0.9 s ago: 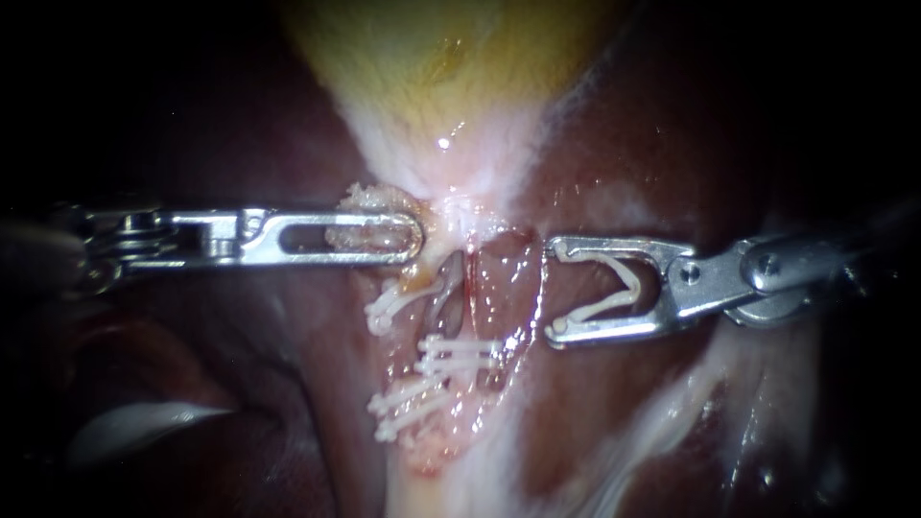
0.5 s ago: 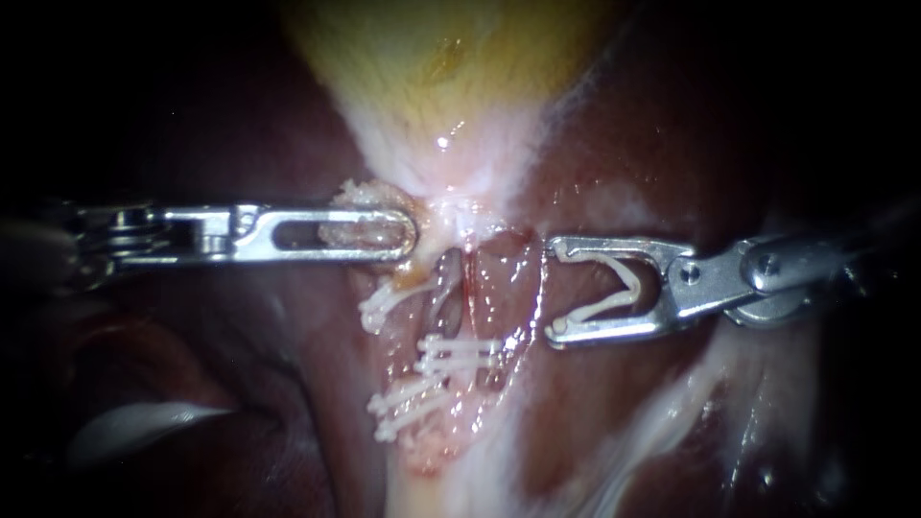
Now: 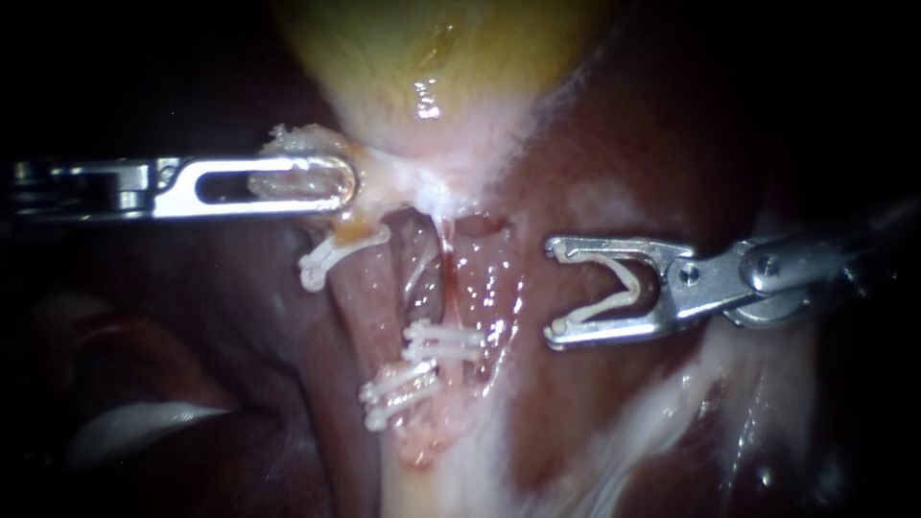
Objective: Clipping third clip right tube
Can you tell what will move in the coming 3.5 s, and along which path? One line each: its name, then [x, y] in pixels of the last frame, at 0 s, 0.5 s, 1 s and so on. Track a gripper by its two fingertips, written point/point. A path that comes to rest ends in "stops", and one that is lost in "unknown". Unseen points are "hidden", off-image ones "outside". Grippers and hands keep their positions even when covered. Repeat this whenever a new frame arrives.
white surgical clip: [597, 291] [555, 295] [512, 292] [481, 283] [460, 278] [456, 278] stops
left gripper: [354, 181]/[347, 176] [357, 189]/[350, 183] [360, 195]/[353, 187] stops
right gripper: [548, 248]/[547, 337] [511, 259]/[503, 339] [473, 260]/[463, 330] [444, 250]/[430, 315] [422, 248]/[407, 304] [411, 256]/[399, 299] [400, 264]/[391, 294] [393, 269]/[386, 291]

